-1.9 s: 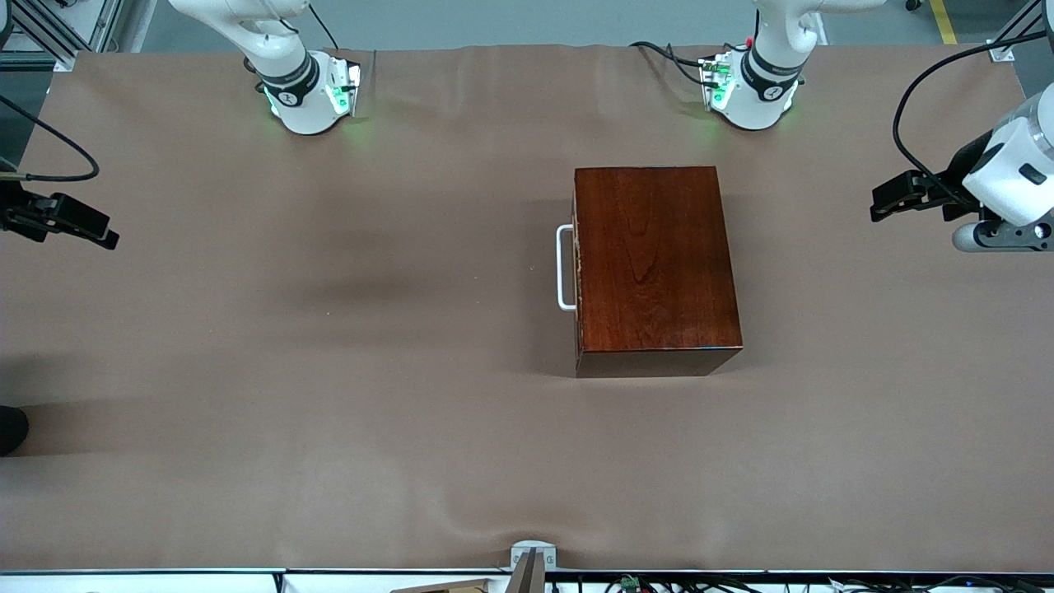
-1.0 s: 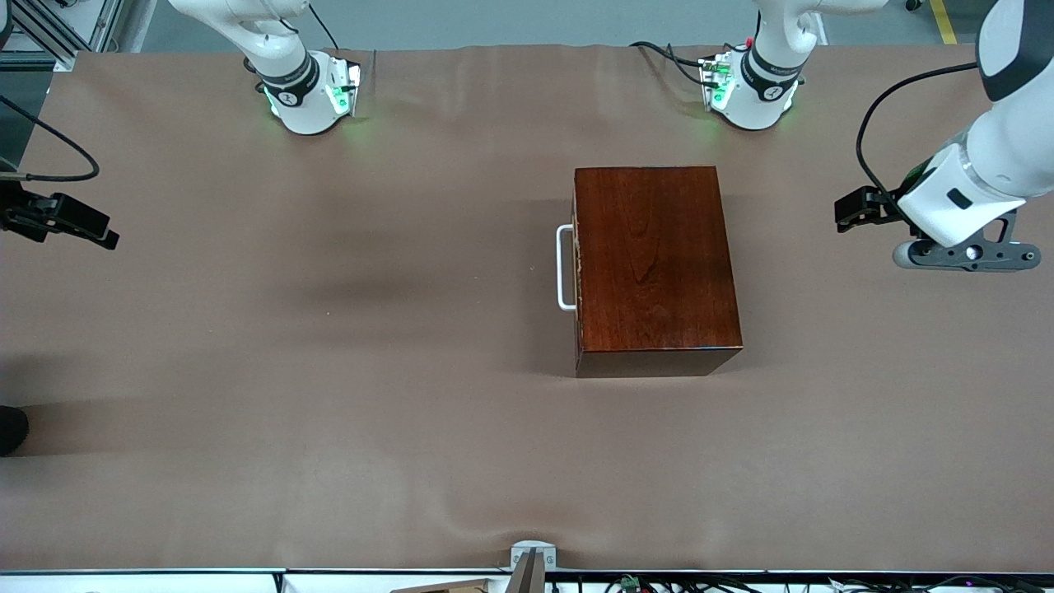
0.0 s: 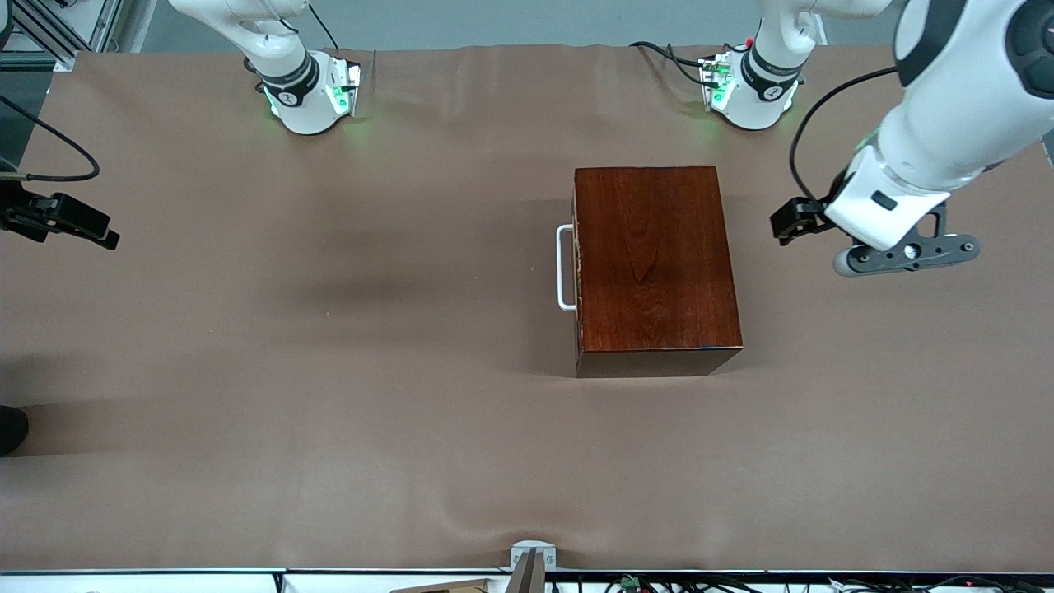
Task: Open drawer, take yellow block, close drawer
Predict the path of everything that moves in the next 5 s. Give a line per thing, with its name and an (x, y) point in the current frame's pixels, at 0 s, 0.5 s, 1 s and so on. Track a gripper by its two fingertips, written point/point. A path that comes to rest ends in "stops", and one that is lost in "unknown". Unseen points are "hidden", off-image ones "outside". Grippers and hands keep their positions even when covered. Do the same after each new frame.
robot's left gripper: (784, 240)/(852, 233) (743, 248)/(806, 229) (701, 254)/(760, 230) (602, 231)/(661, 214) (549, 246)/(604, 232) (510, 258)/(563, 246) stops

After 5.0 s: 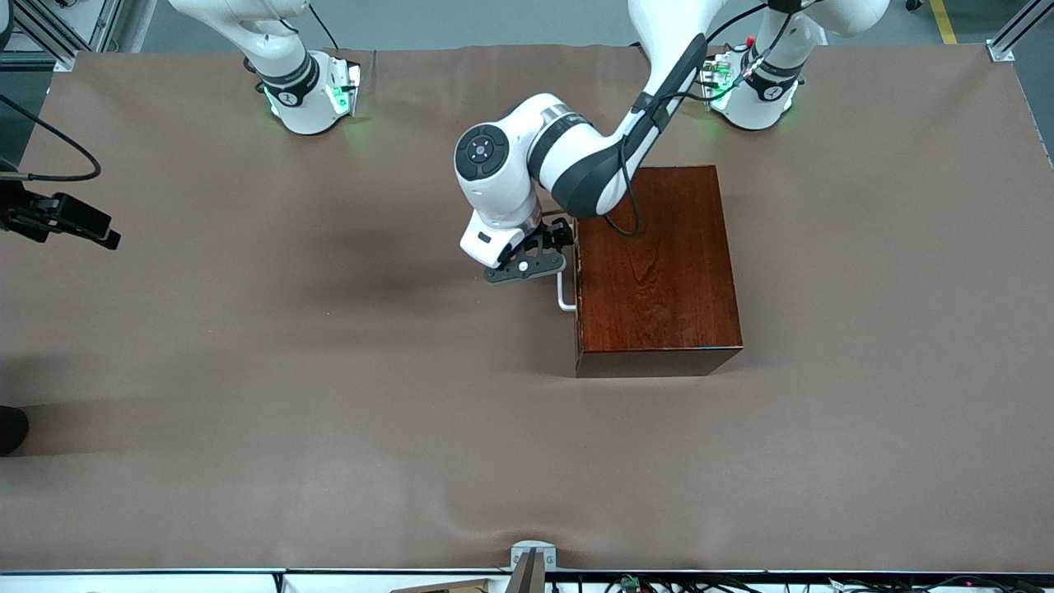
wooden drawer with white handle: (642, 272) (642, 272) (642, 272) (642, 272) (642, 272) (636, 272) (624, 272) (613, 272) stops
robot's left gripper: (510, 262)/(556, 251) (517, 268)/(563, 258) (522, 268)/(566, 258) (519, 269)/(563, 260) (517, 273)/(561, 264) (512, 275)/(556, 265) (494, 276)/(538, 266) (483, 277)/(528, 267) (479, 278)/(524, 268) stops

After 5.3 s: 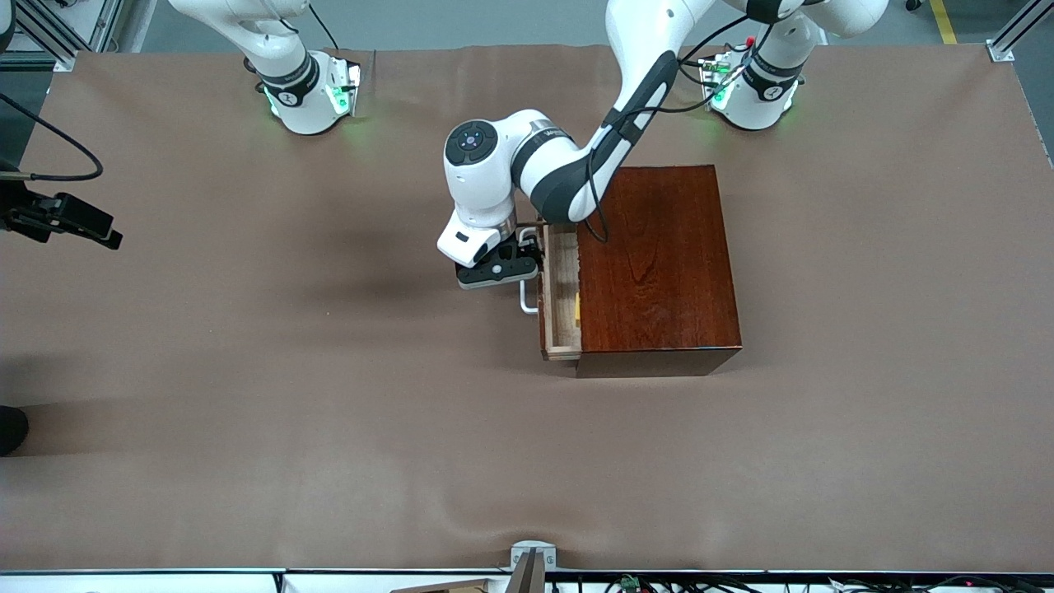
wooden drawer with white handle: (608, 272) (599, 272) (572, 272) (563, 272) stops
yellow block: (590, 310) (581, 310) (548, 310) (537, 310) stops
robot's left gripper: (477, 282)/(523, 274) (470, 281)/(516, 274) (437, 278)/(484, 275) (417, 274)/(464, 274) (409, 290)/(460, 286) (480, 326)/(532, 311) (583, 355)/(632, 330) (715, 355)/(761, 327) (842, 330)/(892, 309) (851, 293)/(903, 280) (838, 276)/(892, 269)
robot's right gripper: (51, 236)/(116, 242) (51, 236)/(116, 242) (51, 236)/(116, 242) (51, 236)/(116, 242) (51, 236)/(116, 242) (50, 236)/(116, 242) (49, 238)/(114, 245) (149, 228)/(199, 256) (340, 215)/(362, 266) (458, 239)/(454, 293) (513, 264)/(502, 314)

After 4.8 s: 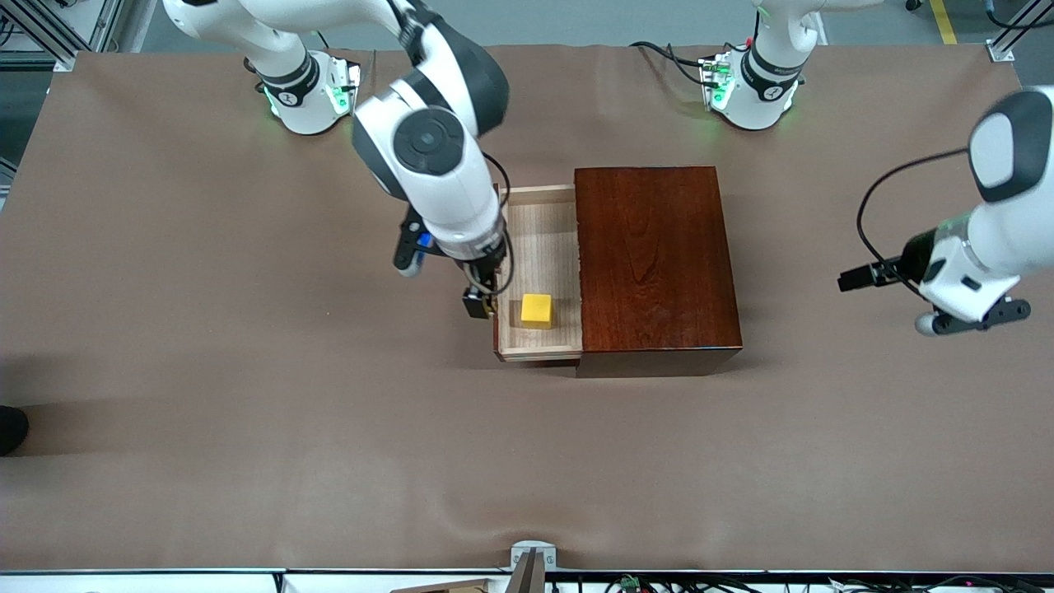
yellow block: (537, 310) (537, 310) (537, 310) (537, 310) (537, 310) (532, 302) (512, 288) (433, 272) (352, 274) (275, 276) (267, 289)
robot's left gripper: (844, 286)/(896, 275) (830, 263)/(887, 263) (846, 249)/(908, 252) (852, 257)/(912, 258) (849, 259)/(908, 260) (847, 261)/(906, 261) (841, 262)/(899, 260) (802, 259)/(858, 252) (734, 250)/(789, 235) (630, 250)/(679, 228) (518, 257)/(562, 230)
robot's right gripper: (500, 256)/(490, 308) (530, 273)/(520, 320) (546, 269)/(538, 314) (552, 276)/(543, 321) (548, 282)/(540, 326) (542, 297)/(537, 323) (532, 271)/(528, 300) (434, 253)/(448, 282) (318, 254)/(340, 277) (267, 261)/(292, 273) (258, 279)/(282, 284)

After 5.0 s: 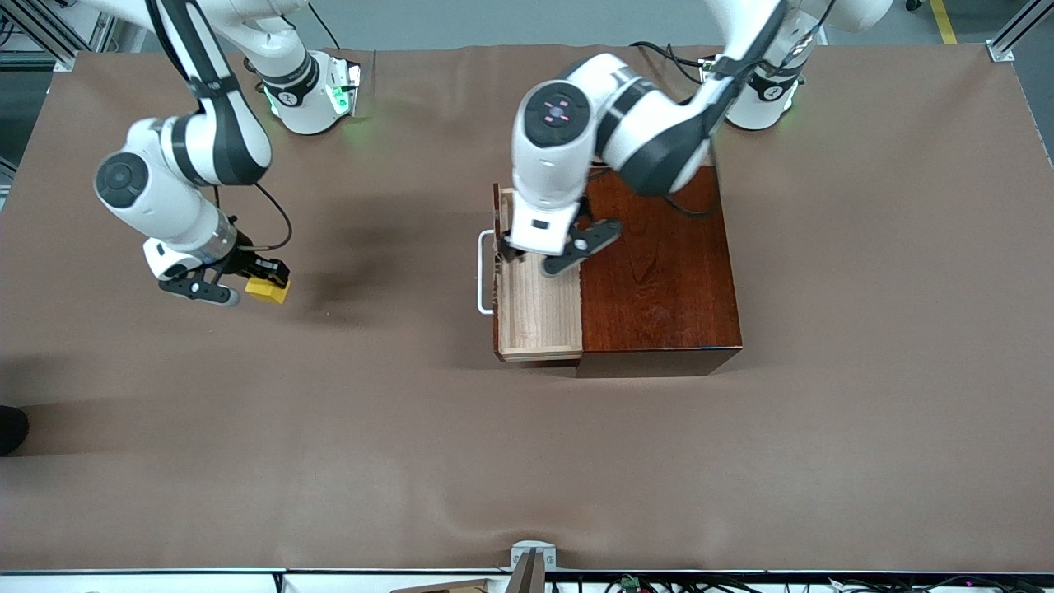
wooden drawer with white handle: (563, 272) (563, 272) (563, 272) (563, 272) (563, 272) (565, 272) (569, 272) (576, 272) (595, 272) (611, 272) (638, 272)
yellow block: (267, 288) (285, 308) (293, 305) (304, 304) stops
robot's left gripper: (522, 256)/(565, 229) (475, 275)/(512, 244) (471, 276)/(490, 235) (466, 277)/(473, 234) (476, 273)/(477, 230) (485, 281)/(485, 238) (490, 285)/(490, 242) (499, 285)/(499, 242) (520, 289)/(519, 246) (537, 290)/(535, 247) (561, 299)/(561, 255)
robot's right gripper: (257, 278)/(282, 283) (273, 301)/(297, 304) (282, 298)/(305, 300) (293, 297)/(316, 299) (290, 297)/(328, 301) (250, 301)/(290, 307) (169, 287)/(214, 296) (87, 253)/(142, 261) (34, 243)/(99, 253) (35, 245)/(102, 253) (43, 240)/(110, 247)

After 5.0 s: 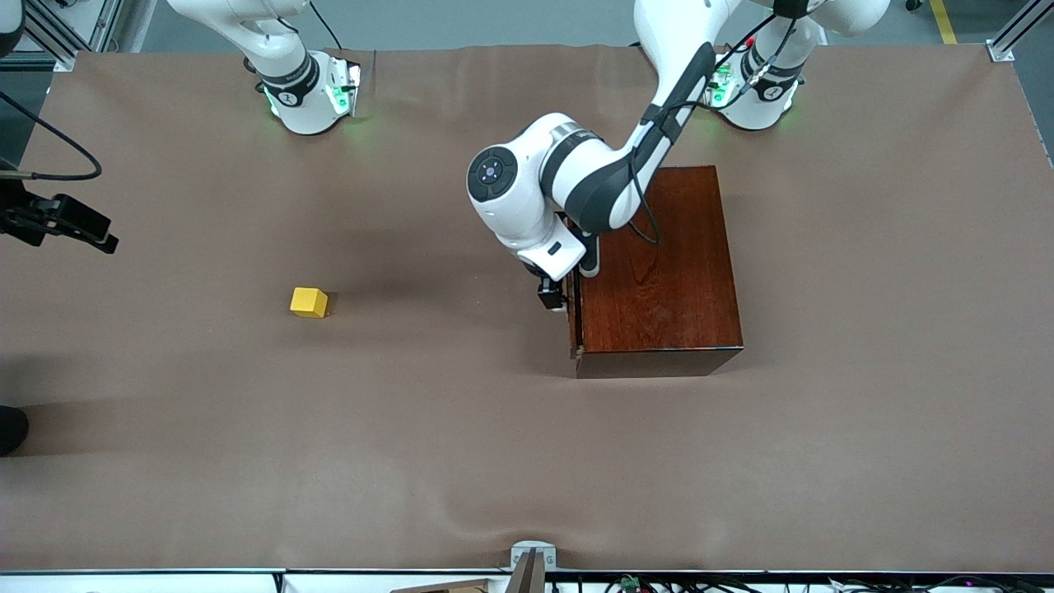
robot's left gripper: (560, 299)/(560, 255) (567, 301)/(570, 256) (569, 299)/(571, 255) (570, 294)/(571, 247) (634, 324)/(636, 271) (703, 330)/(712, 276) (798, 312)/(818, 260) (859, 279)/(891, 235) (895, 252)/(941, 221) (907, 228)/(962, 206) (903, 203)/(968, 191)

